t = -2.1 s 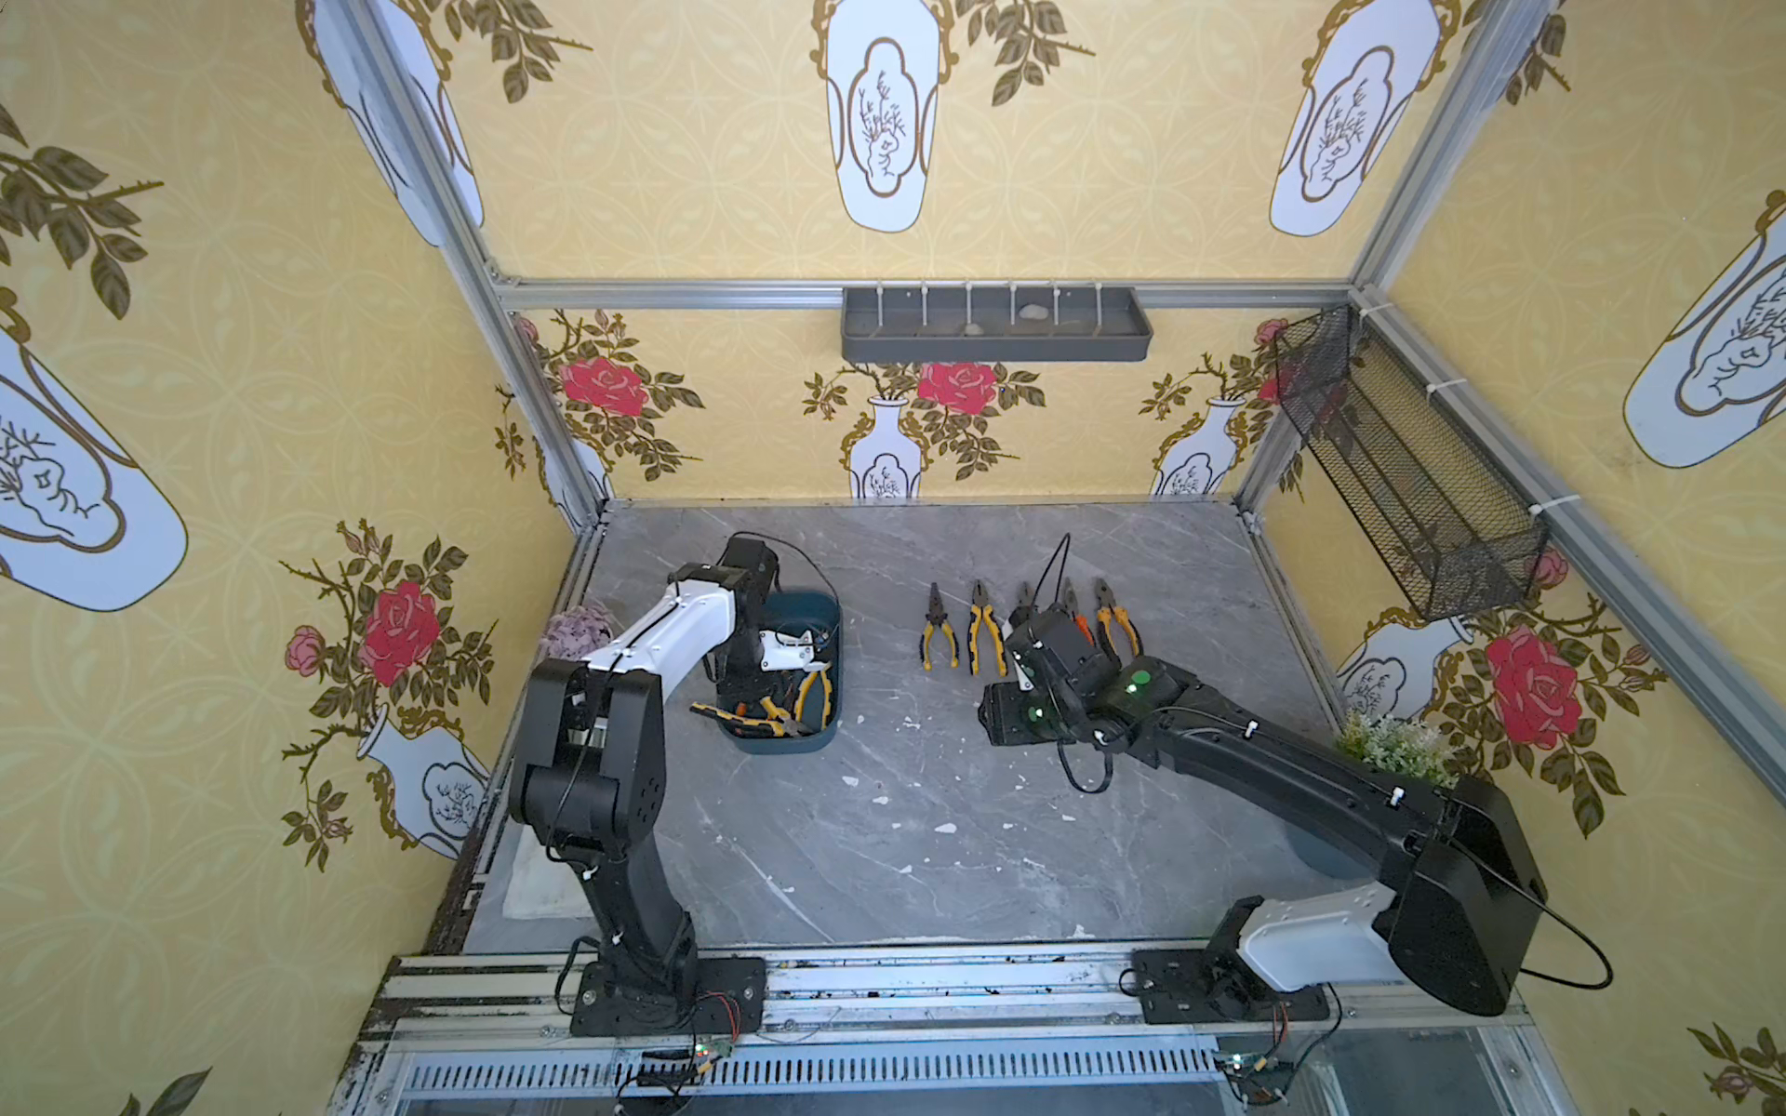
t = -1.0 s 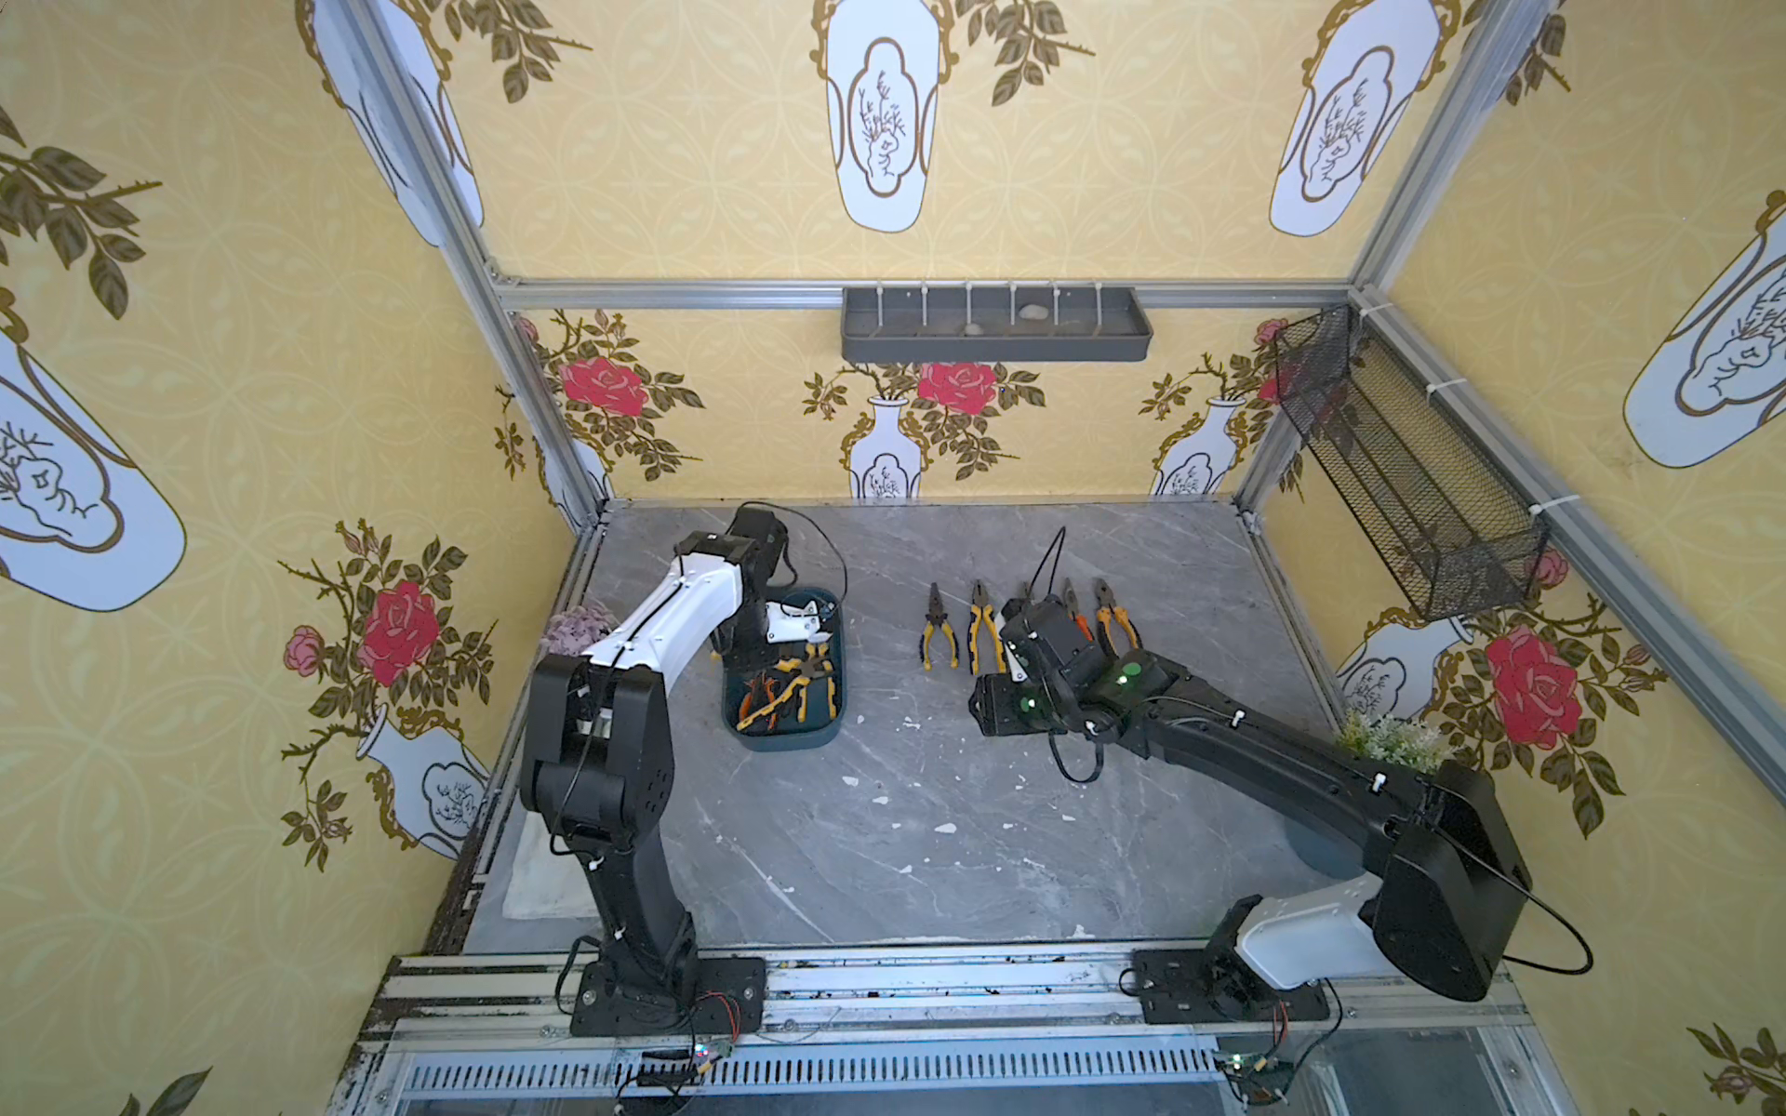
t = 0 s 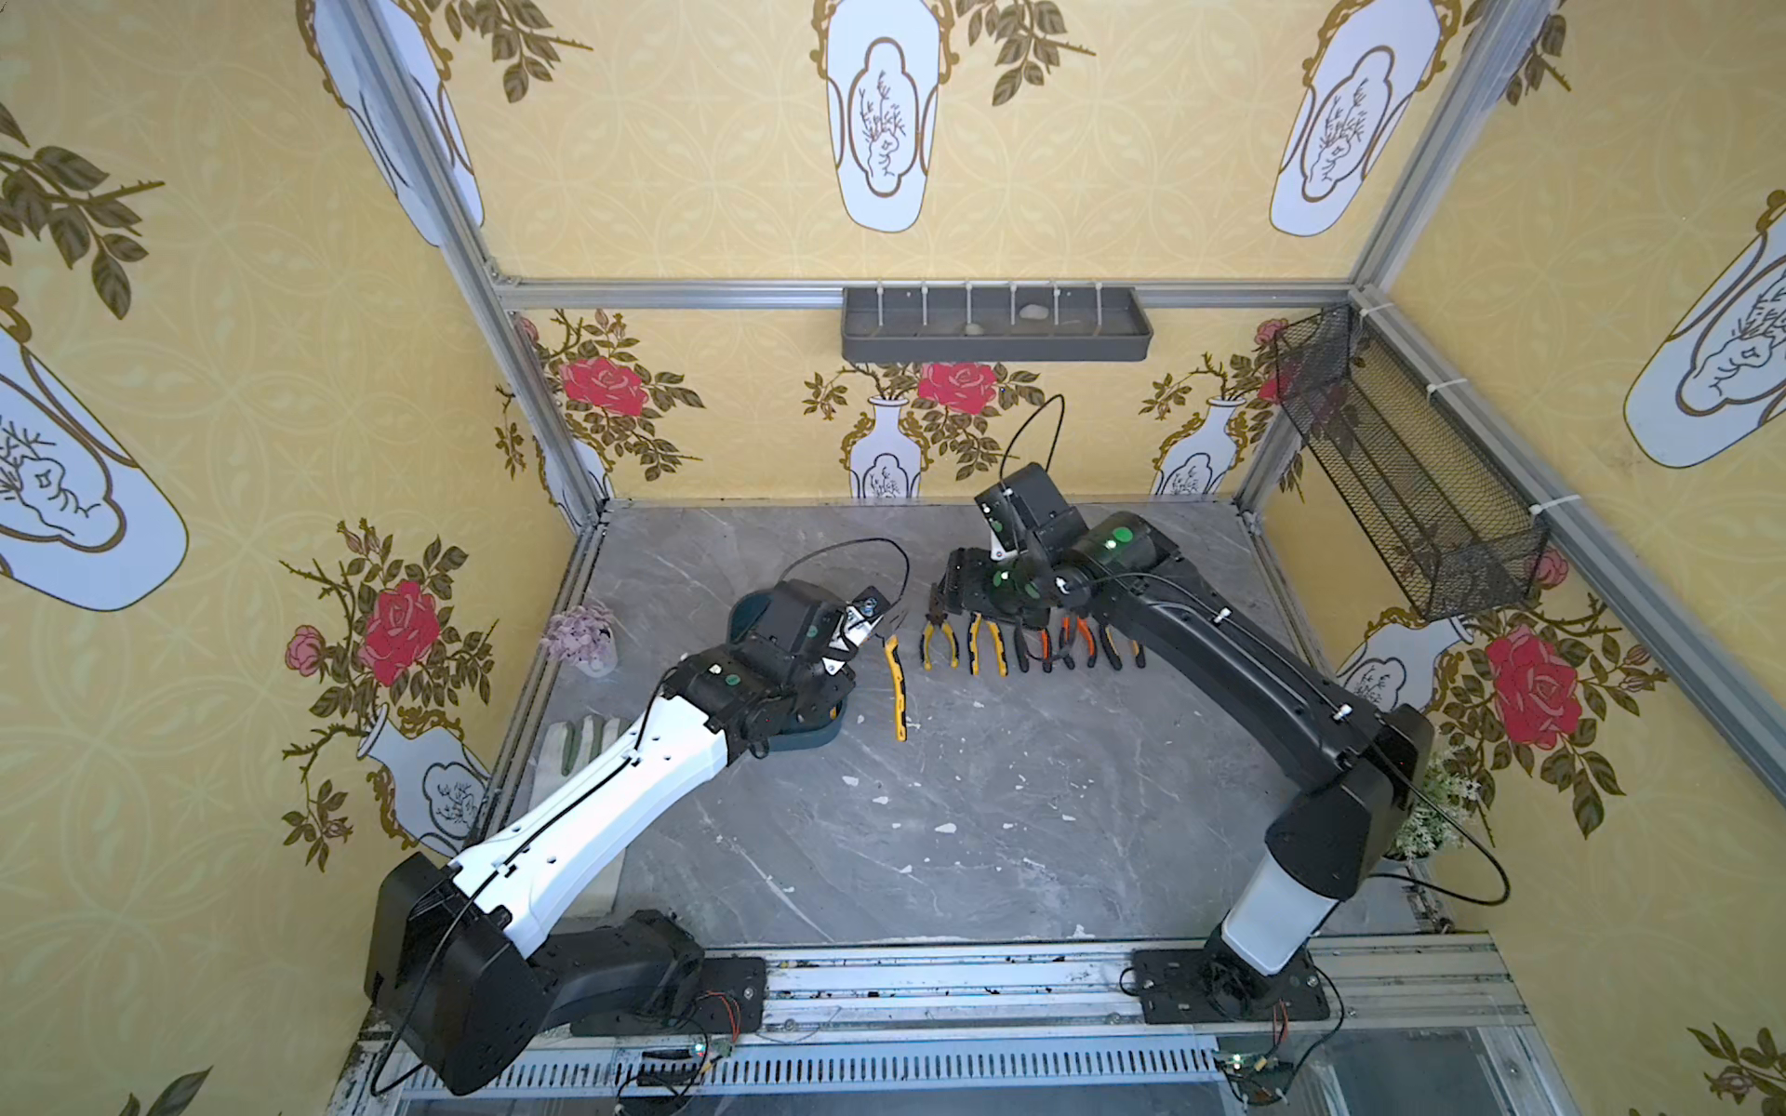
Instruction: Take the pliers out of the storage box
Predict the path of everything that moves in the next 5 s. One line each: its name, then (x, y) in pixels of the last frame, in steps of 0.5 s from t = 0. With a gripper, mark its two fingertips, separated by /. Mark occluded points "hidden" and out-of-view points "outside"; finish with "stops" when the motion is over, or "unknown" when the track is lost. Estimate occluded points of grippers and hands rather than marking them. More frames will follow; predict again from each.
robot's left gripper: (824, 652)/(830, 658) (838, 644)/(844, 649) (843, 648)/(850, 653) (851, 657)/(858, 662) (846, 654)/(854, 659) (853, 655)/(860, 661) (851, 653)/(858, 658) (857, 652)/(864, 657) (849, 643)/(877, 661) (859, 653)/(884, 670) (868, 658)/(877, 664)
robot's right gripper: (941, 590)/(990, 600) (907, 606)/(956, 624) (947, 594)/(984, 615) (906, 590)/(937, 605) (889, 588)/(917, 601) (904, 592)/(929, 603) (910, 588)/(934, 597) (889, 603)/(892, 604) (904, 596)/(909, 598) stops

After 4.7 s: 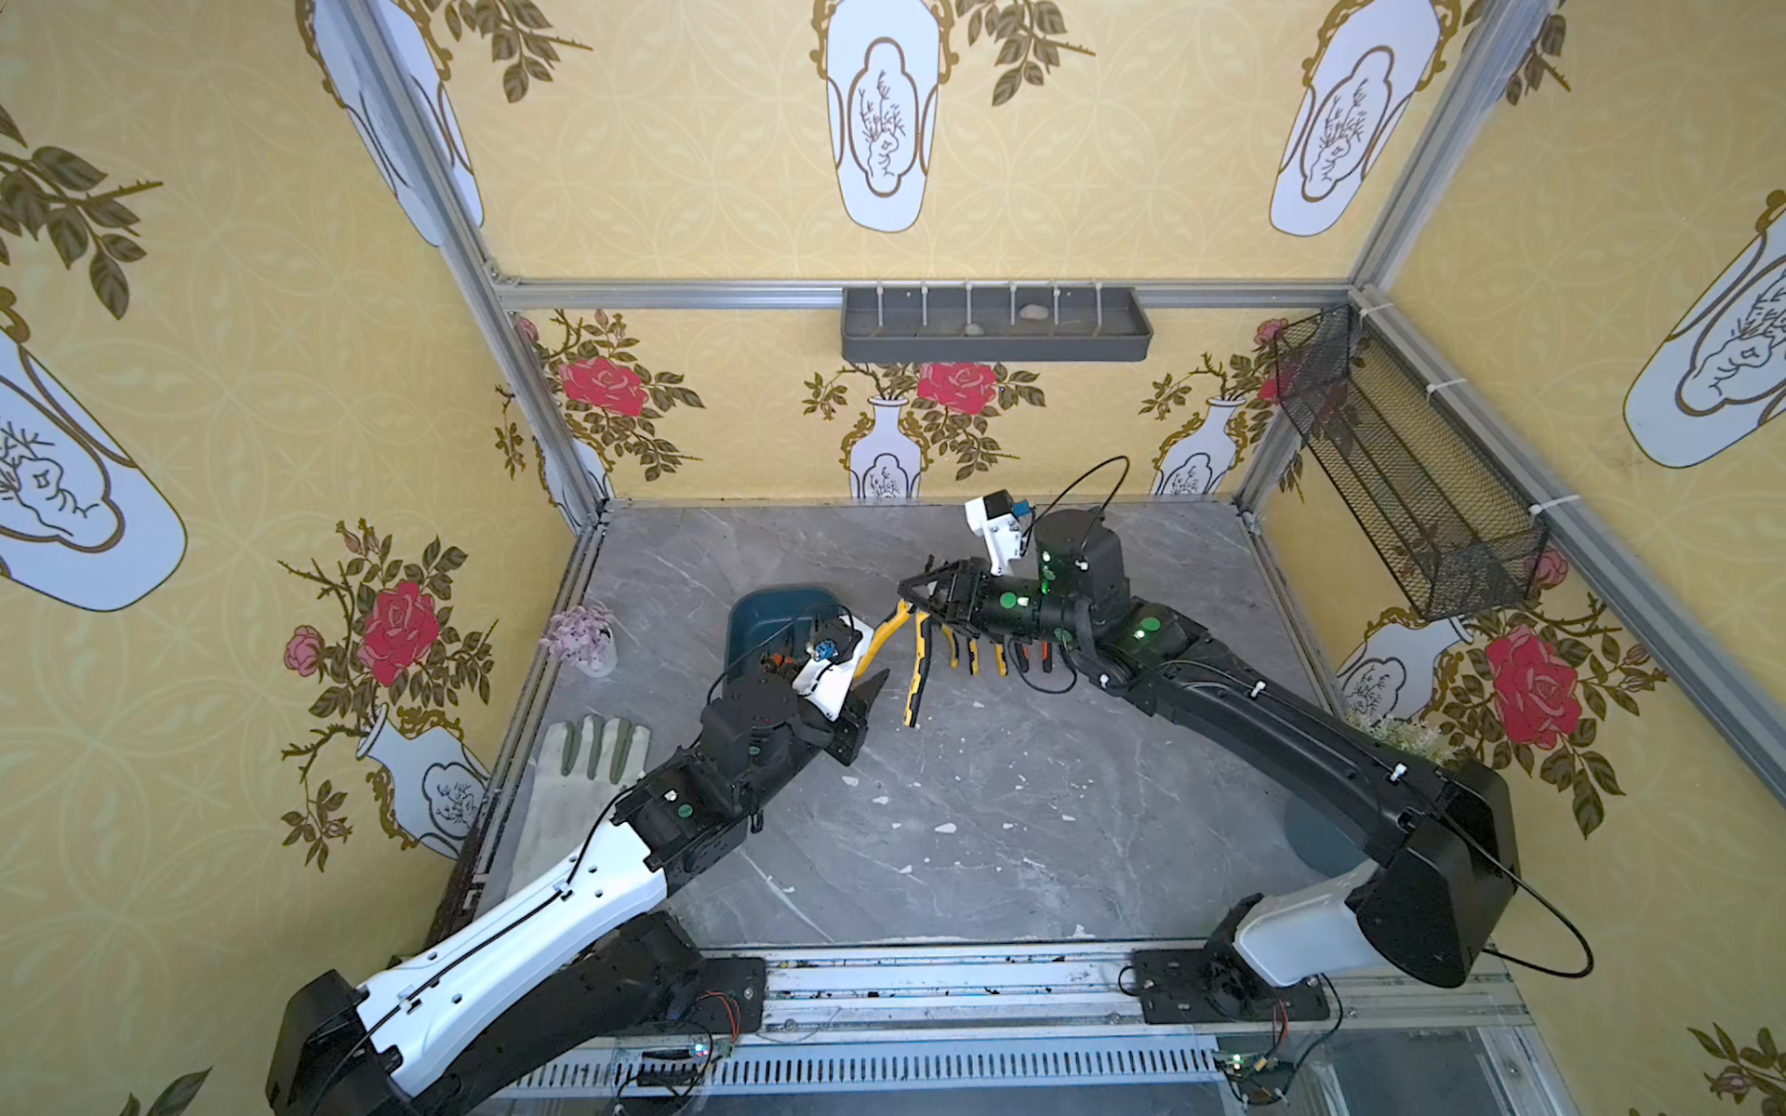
yellow and black combination pliers: (899, 647) (896, 647) (901, 658) (862, 678) (867, 680) (866, 691) (865, 697) (865, 697) (835, 700) (847, 700) (880, 694)
robot's left gripper: (863, 656)/(886, 672) (870, 658)/(879, 664) (868, 668)/(876, 675) (815, 666)/(824, 671) (798, 690)/(807, 695) (801, 693)/(810, 698) (804, 691)/(814, 696) (805, 690)/(814, 695) (800, 693)/(810, 698) (795, 671)/(852, 704) (775, 671)/(852, 709)
robot's right gripper: (907, 588)/(911, 590) (904, 586)/(909, 589) (901, 557)/(931, 568) (899, 580)/(944, 592) (893, 600)/(935, 615) (834, 606)/(874, 621) (824, 632)/(863, 644) (830, 641)/(855, 649) (832, 642)/(839, 645) (832, 633)/(843, 636) (871, 626)/(883, 629)

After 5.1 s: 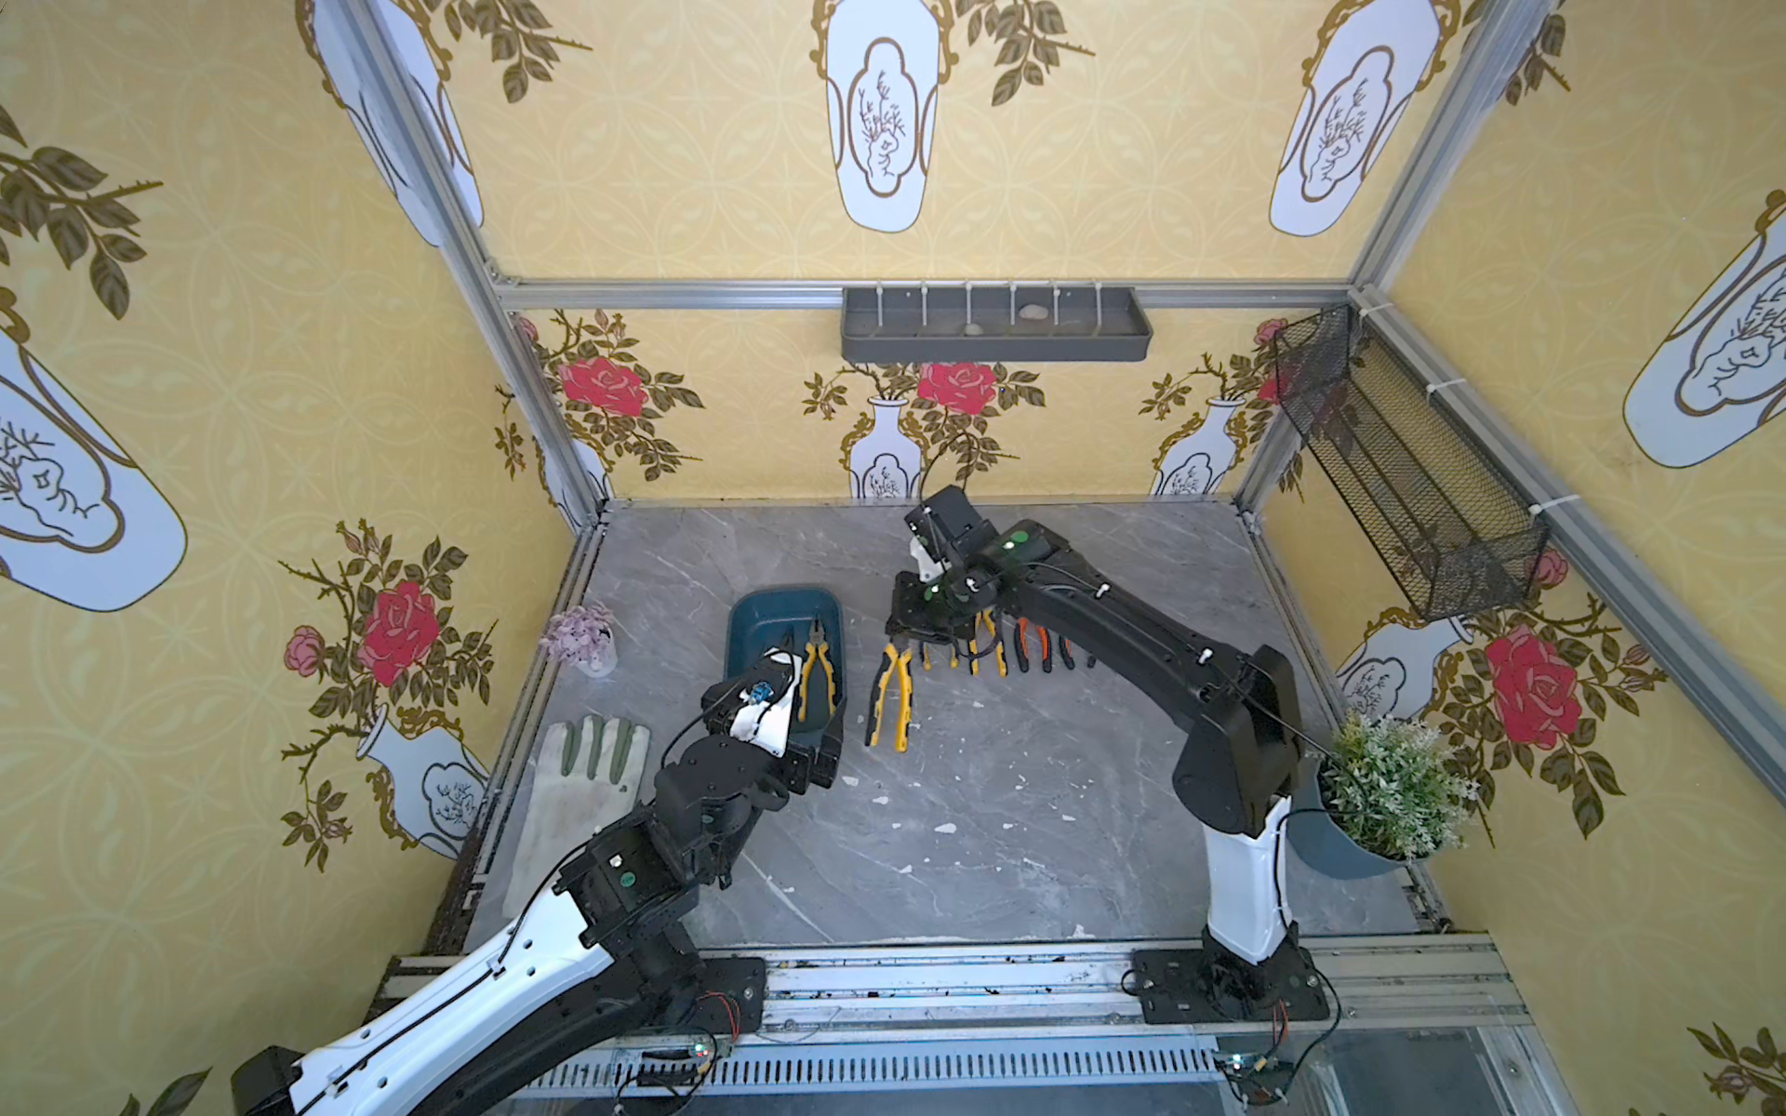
yellow and black combination pliers: (890, 692) (1086, 727) (1118, 741) (1110, 751) stops
robot's left gripper: (764, 670)/(843, 700) (785, 666)/(863, 691) (799, 670)/(872, 699) (806, 665)/(878, 694) (812, 663)/(883, 692) (815, 660)/(886, 689) (816, 657)/(888, 686) (818, 654)/(890, 683) (817, 652)/(888, 681) (747, 645)/(804, 651) (753, 662)/(793, 666)
robot's right gripper: (893, 621)/(905, 624) (1097, 672)/(1110, 674) (1108, 709)/(1120, 709) (1088, 707)/(1100, 706) (1082, 708)/(1101, 707) (1078, 703)/(1091, 702) (1080, 702)/(1093, 702) (1078, 697)/(1093, 696) (1067, 688)/(1107, 687) (1070, 617)/(1120, 617) (1066, 655)/(1116, 654)

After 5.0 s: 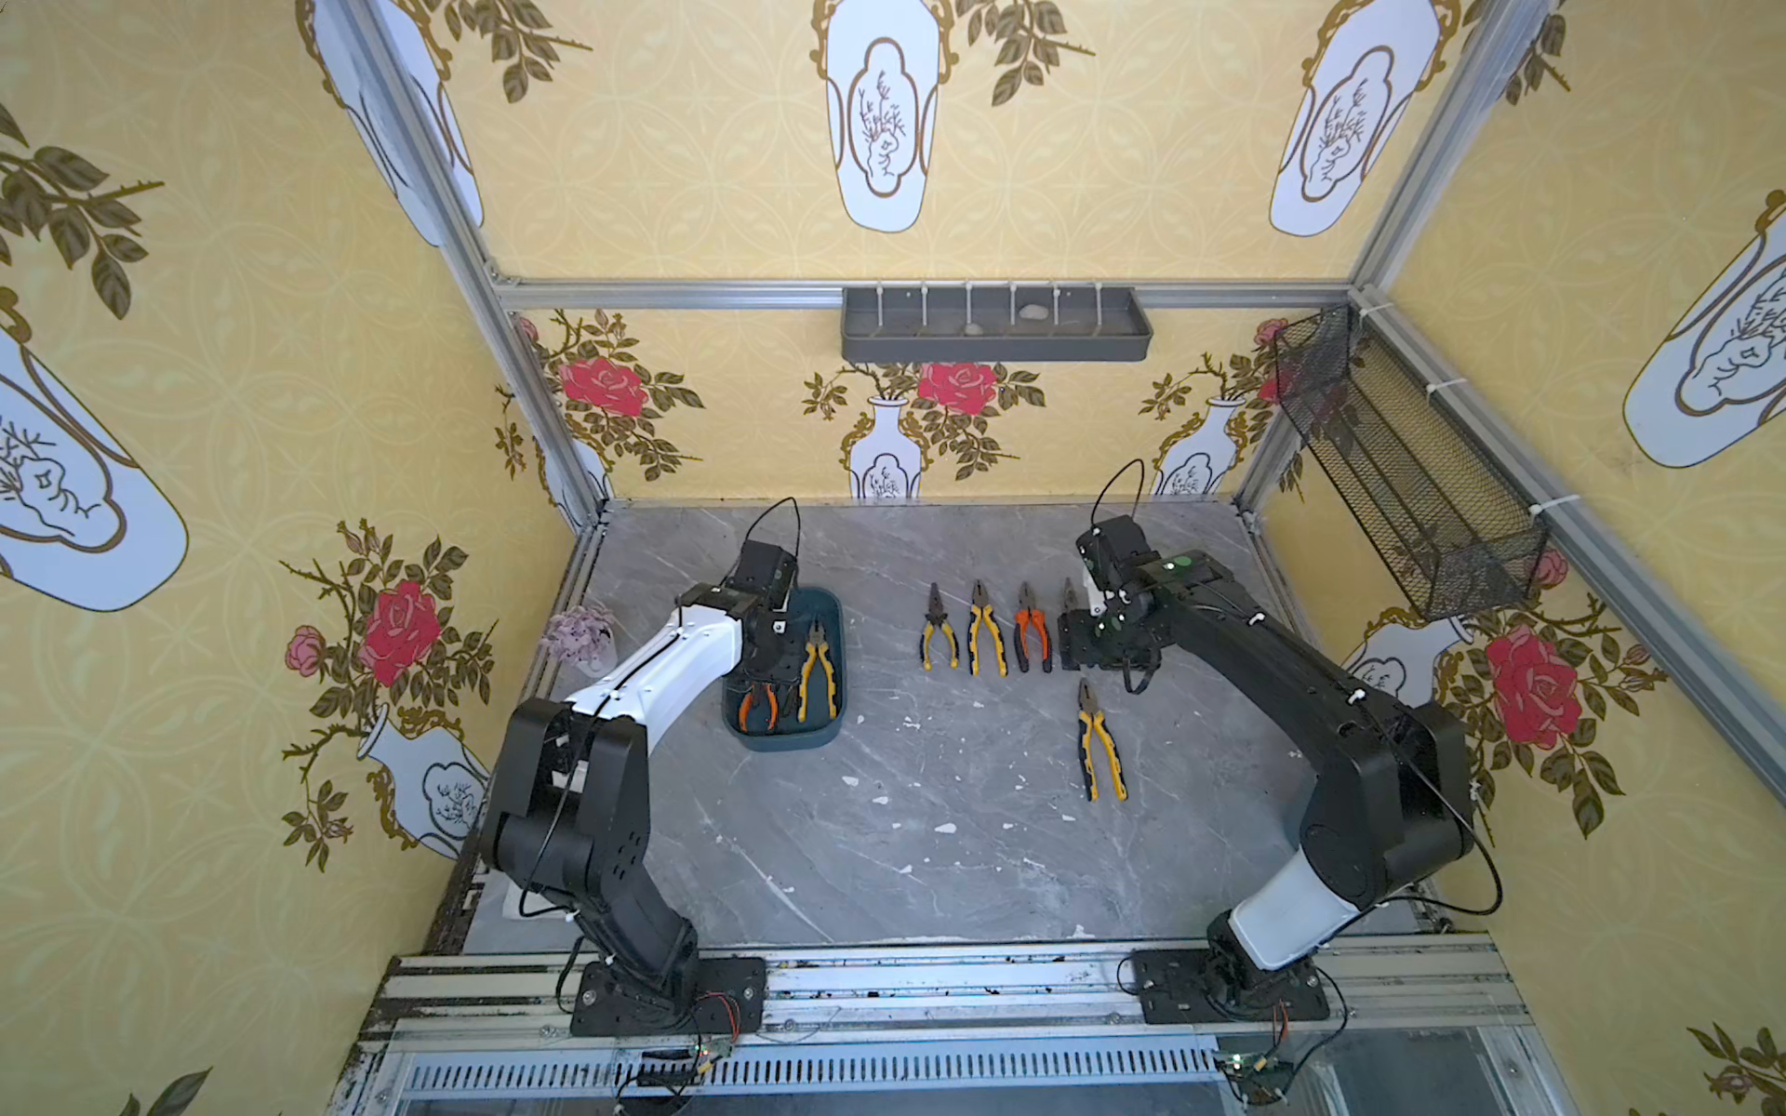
orange and grey long-nose pliers: (781, 667) hidden hidden (784, 670) hidden (851, 633) (855, 633) (860, 631) (868, 629) (900, 644) (965, 699)
robot's left gripper: (752, 663)/(791, 668) (742, 705)/(775, 709) (743, 695)/(772, 698) (759, 690)/(761, 690) (751, 658)/(759, 659) (799, 668)/(806, 671) (802, 663)/(809, 666) (807, 654)/(814, 657) (814, 651)/(822, 654) (779, 640)/(855, 664) (762, 675)/(840, 697)
robot's right gripper: (1066, 656)/(1115, 655) (1065, 656)/(1113, 656) (1065, 655)/(1112, 656) (1066, 655)/(1113, 655) (1018, 622)/(1065, 620) (877, 560)/(918, 576) (839, 588)/(878, 605) (837, 582)/(875, 596) (857, 585)/(867, 589) (884, 595)/(892, 597) (983, 693)/(992, 693)

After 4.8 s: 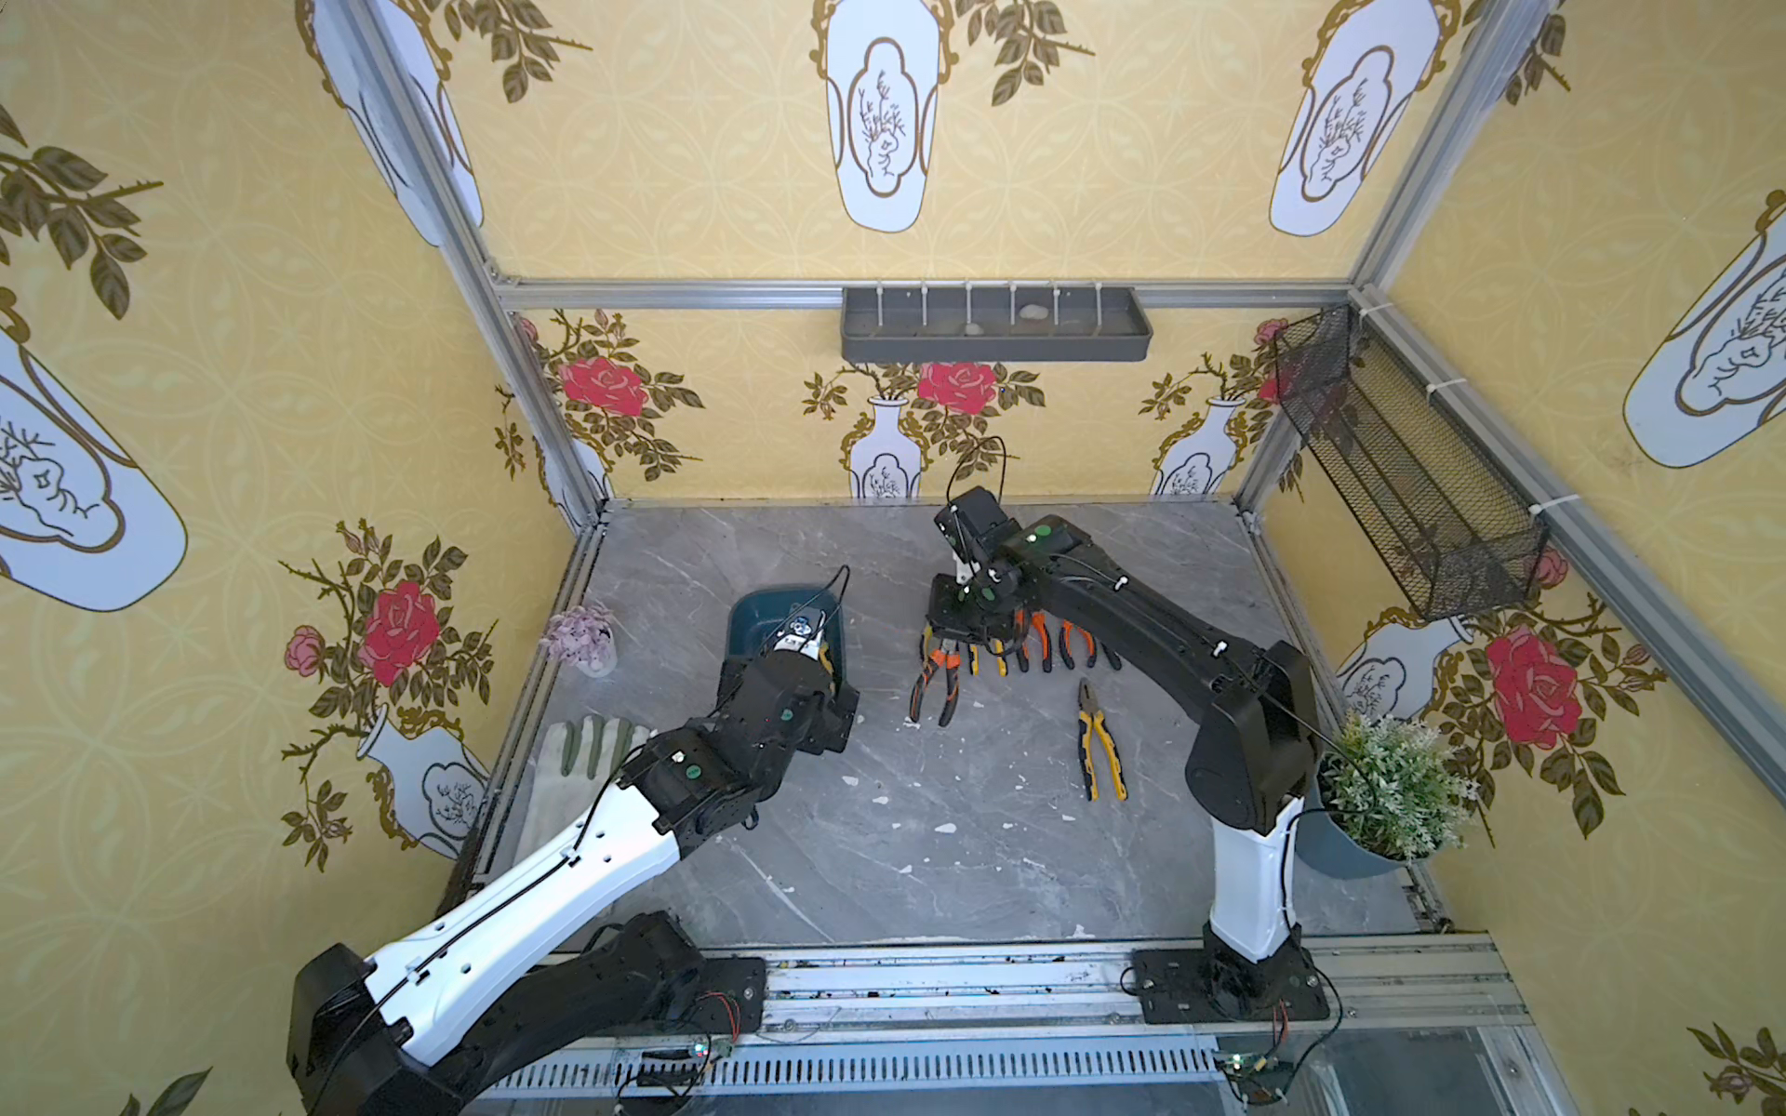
orange and grey long-nose pliers: (938, 670) (996, 733) (1035, 776) (1034, 779) (1039, 773) (1052, 754) stops
robot's right gripper: (937, 628)/(946, 630) (1013, 731)/(1022, 730) (1020, 739)/(1030, 739) (1012, 741)/(1031, 741) (1031, 737)/(1040, 737) (1043, 715)/(1052, 716) (1042, 715)/(1051, 715) (1040, 711)/(1050, 712) (1027, 686)/(1055, 687) (1046, 653)/(1078, 654) (1059, 672)/(1090, 675)

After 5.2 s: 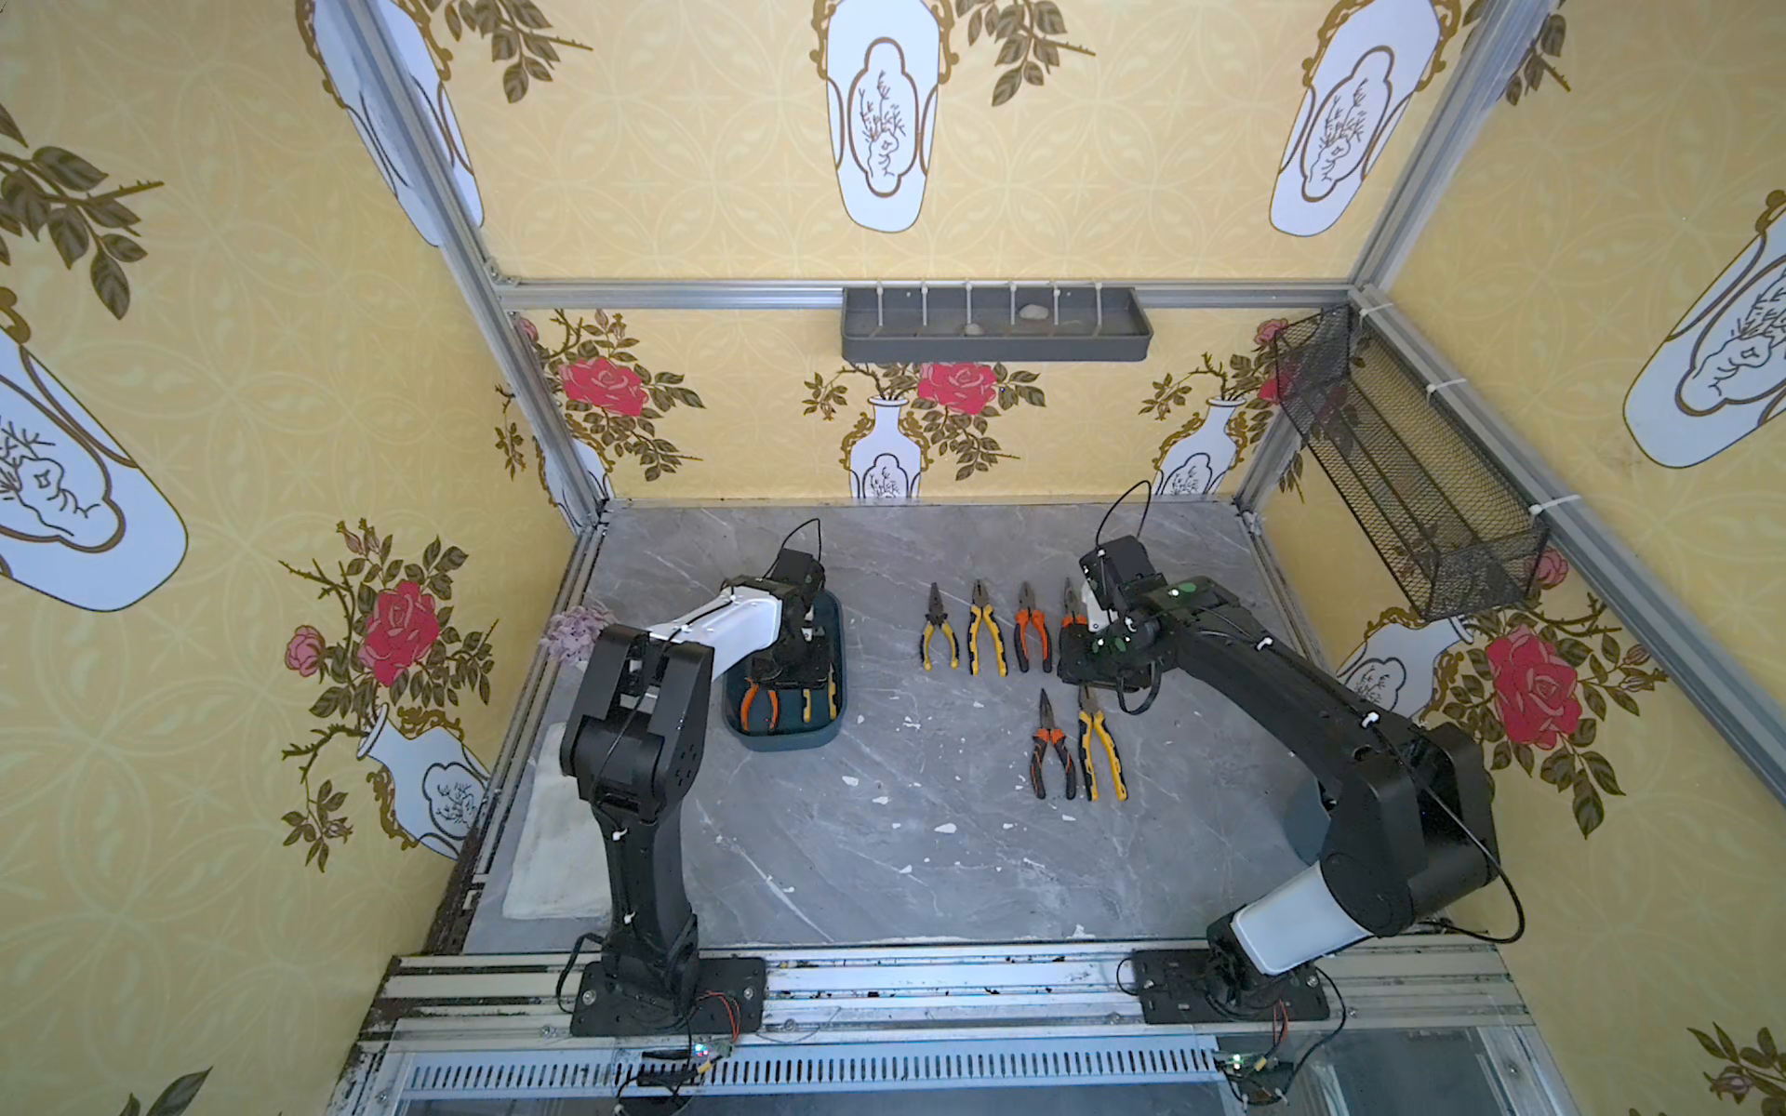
yellow-handled pliers: (818, 672) (807, 681) hidden hidden hidden hidden hidden hidden (1005, 773) (1011, 766) (1004, 758)
robot's left gripper: (791, 685)/(818, 685) (794, 690)/(800, 690) (775, 660)/(782, 661) (804, 660)/(811, 663) (812, 647)/(818, 651) (804, 649)/(810, 653) (801, 652)/(810, 657) (737, 640)/(818, 660) (749, 670)/(826, 689) (757, 673)/(834, 693) (765, 673)/(841, 694)
robot's right gripper: (1060, 670)/(1091, 674) (1069, 670)/(1099, 675) (998, 621)/(1028, 623) (862, 553)/(889, 565) (837, 589)/(863, 601) (841, 599)/(860, 607) (840, 602)/(849, 607) (890, 609)/(900, 614) (989, 716)/(1001, 715) stops

